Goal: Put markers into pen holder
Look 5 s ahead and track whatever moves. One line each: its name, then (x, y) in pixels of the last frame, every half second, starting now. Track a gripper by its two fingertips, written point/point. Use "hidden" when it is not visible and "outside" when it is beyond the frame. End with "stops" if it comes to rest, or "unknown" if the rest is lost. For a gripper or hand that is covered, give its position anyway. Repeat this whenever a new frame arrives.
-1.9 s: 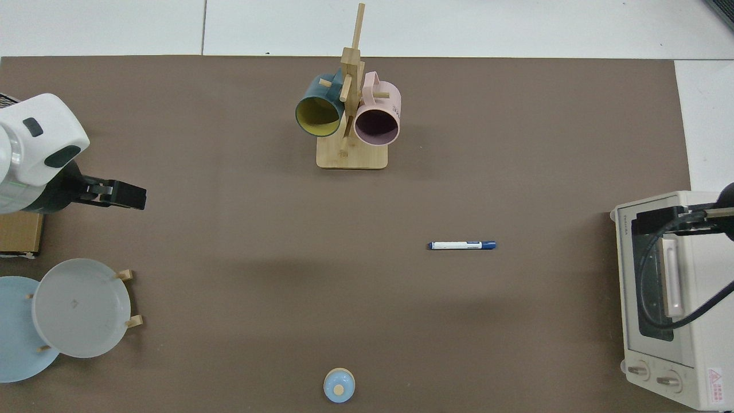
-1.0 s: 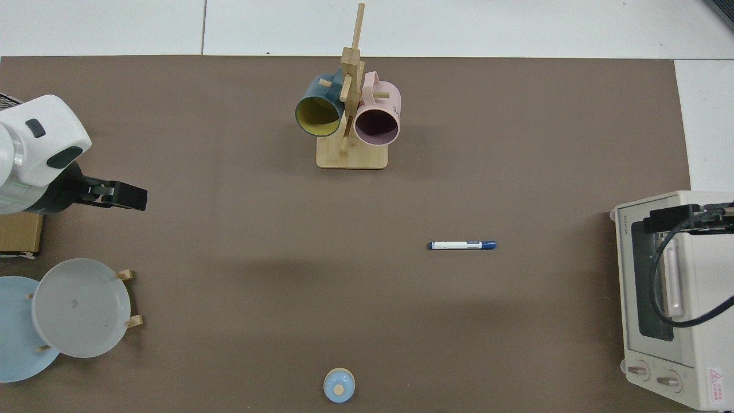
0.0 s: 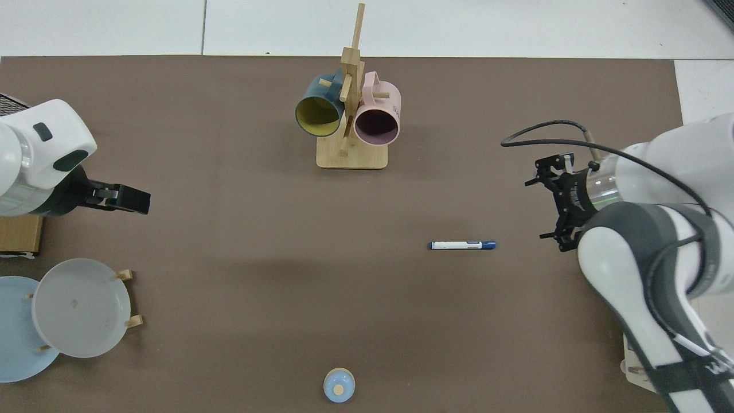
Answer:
white marker with blue cap: (462, 245) (462, 245) (462, 245) (462, 245) (461, 242) (452, 224) (412, 211) (335, 232) (301, 247) (287, 254) (289, 255)
robot's left gripper: (145, 208)/(86, 201) (146, 210)/(88, 204) (147, 214)/(89, 207) (150, 215)/(92, 208) (150, 215)/(93, 208) (154, 219)/(99, 205) (186, 234)/(150, 192) (227, 229)/(214, 173) (251, 249)/(252, 192) (254, 269)/(259, 209) (264, 265)/(268, 230)
robot's right gripper: (547, 235)/(531, 187) (473, 247)/(473, 205) (478, 264)/(476, 224) (481, 271)/(478, 233) (481, 253)/(480, 246) (471, 227)/(470, 219) (445, 210)/(444, 200) (368, 238)/(368, 228) (335, 255)/(336, 245) (321, 262)/(322, 252) (323, 264)/(324, 254)

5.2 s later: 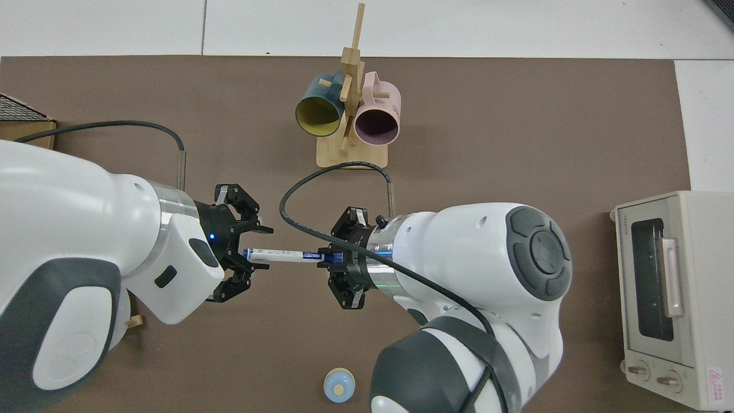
white marker with blue cap: (290, 256) (290, 252) (278, 248) (177, 219) (91, 196) hidden hidden hidden hidden hidden hidden
robot's left gripper: (265, 264)/(269, 232) (268, 257)/(270, 246) (251, 252)/(253, 241) (147, 229)/(147, 218) (22, 198)/(22, 187) outside outside outside outside outside outside
robot's right gripper: (323, 264)/(324, 254) (325, 262)/(326, 251) (368, 275)/(365, 232) (523, 236)/(489, 191) (643, 204)/(588, 190) (685, 215)/(623, 206) (706, 217)/(641, 211) (702, 217)/(637, 212) (700, 216)/(635, 212) (698, 216)/(633, 212) (690, 217)/(627, 212)

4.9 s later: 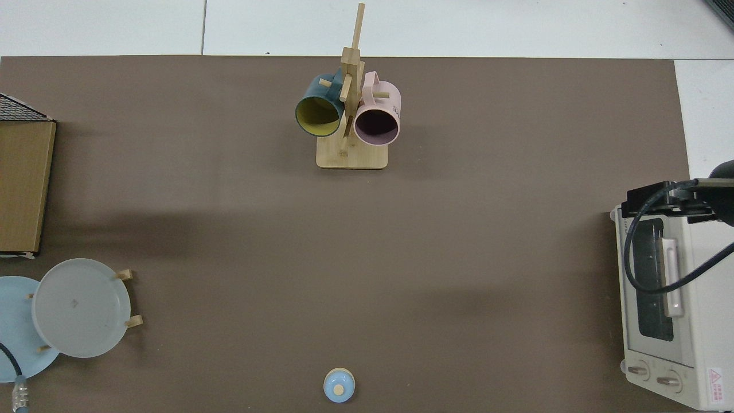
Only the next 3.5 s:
robot's left gripper: outside outside outside (14, 196)/outside (137, 218)/(83, 203) (120, 193)/(65, 190) (85, 201)/(22, 199) (90, 207)/(28, 204)

